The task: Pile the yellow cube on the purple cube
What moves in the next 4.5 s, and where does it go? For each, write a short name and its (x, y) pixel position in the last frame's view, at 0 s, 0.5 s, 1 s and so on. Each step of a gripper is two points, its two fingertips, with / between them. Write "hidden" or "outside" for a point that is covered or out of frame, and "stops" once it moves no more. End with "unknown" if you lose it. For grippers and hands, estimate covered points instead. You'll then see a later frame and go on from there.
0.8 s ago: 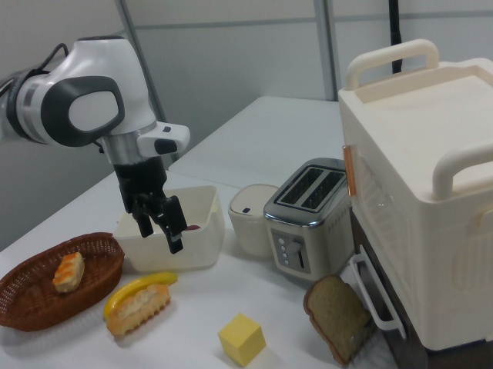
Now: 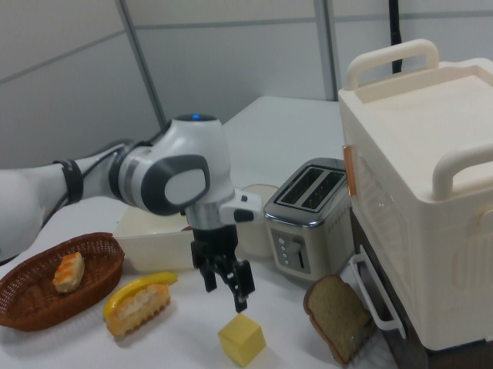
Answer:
yellow cube: (242, 339) (244, 341) (259, 350) (288, 367) hidden hidden hidden hidden hidden hidden
gripper: (241, 309)/(213, 291) (256, 344)/(228, 327) (257, 344)/(240, 333) (297, 367)/(276, 353) outside outside outside outside outside outside

